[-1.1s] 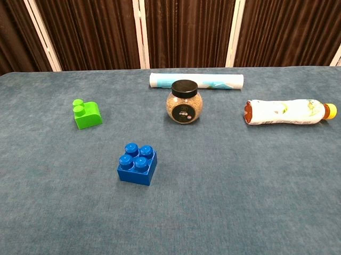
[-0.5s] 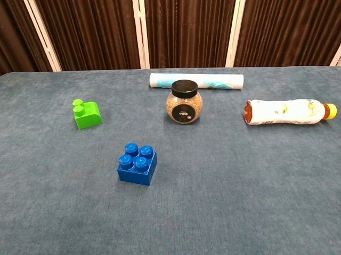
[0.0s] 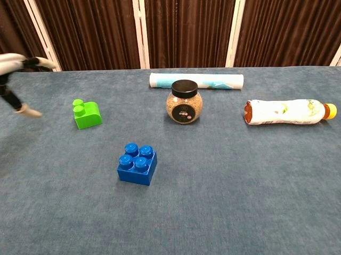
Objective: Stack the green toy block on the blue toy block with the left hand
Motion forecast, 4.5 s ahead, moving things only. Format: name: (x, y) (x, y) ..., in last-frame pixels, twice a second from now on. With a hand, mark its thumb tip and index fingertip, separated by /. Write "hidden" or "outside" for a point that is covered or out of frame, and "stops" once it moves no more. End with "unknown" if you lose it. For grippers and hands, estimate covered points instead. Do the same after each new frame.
green toy block: (87, 114) (87, 114) (87, 115) (91, 115) (108, 112) (129, 126) (133, 147) (133, 146) (134, 150) (136, 153)
left five-fingered robot hand: (41, 115)/(55, 67) (70, 119)/(83, 82) (79, 121)/(89, 92) (88, 121)/(94, 100) (104, 120)/(111, 98) (118, 136)/(134, 110) (119, 158)/(137, 134) (119, 157)/(135, 135) (122, 160)/(137, 139) (124, 163)/(139, 142)

